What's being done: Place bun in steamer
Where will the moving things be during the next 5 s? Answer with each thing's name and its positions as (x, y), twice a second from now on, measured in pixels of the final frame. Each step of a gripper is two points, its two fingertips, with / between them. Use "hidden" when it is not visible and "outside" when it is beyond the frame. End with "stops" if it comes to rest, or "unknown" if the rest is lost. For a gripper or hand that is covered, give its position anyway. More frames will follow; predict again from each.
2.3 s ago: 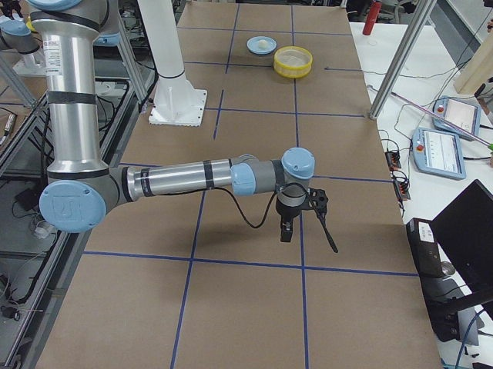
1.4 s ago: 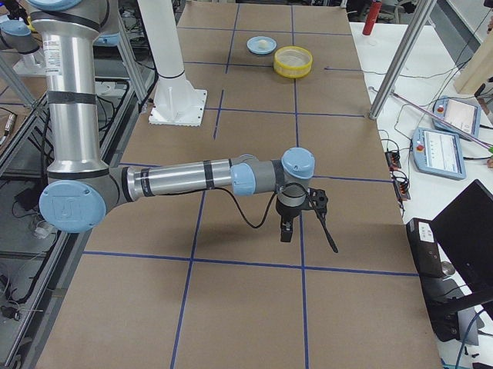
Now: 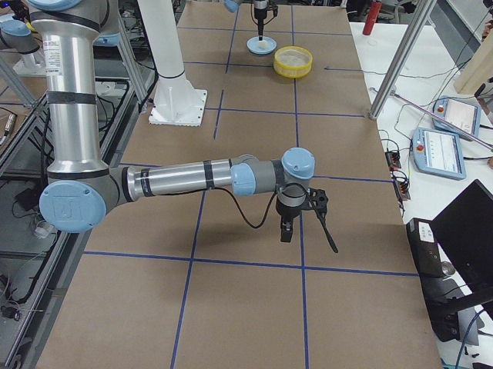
white bun: (263, 44) (263, 44) (263, 44) (263, 44) (263, 44) (263, 44) (263, 42) (264, 37) (266, 32) (289, 20) (292, 32)
robot's left gripper: (260, 36)/(259, 43) (259, 38)/(259, 45) (262, 40)/(262, 47) (262, 40)/(262, 48) (262, 41)/(262, 48) (262, 43)/(262, 49) (262, 46)/(262, 47) (262, 44)/(262, 44) (267, 33)/(267, 34) (288, 22)/(288, 22) (296, 35)/(296, 35)

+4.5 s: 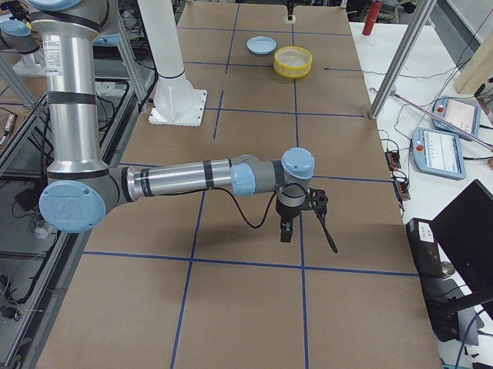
white bun: (290, 19) (292, 32) (295, 45) (295, 56) (292, 61) stops
robot's left gripper: (288, 22)/(288, 22) (296, 35)/(296, 36) (294, 48)/(294, 50) (295, 55)/(294, 57) (291, 60)/(291, 63) (291, 59)/(290, 64) (293, 54)/(292, 61) (297, 32)/(297, 40) outside/(298, 7) outside outside

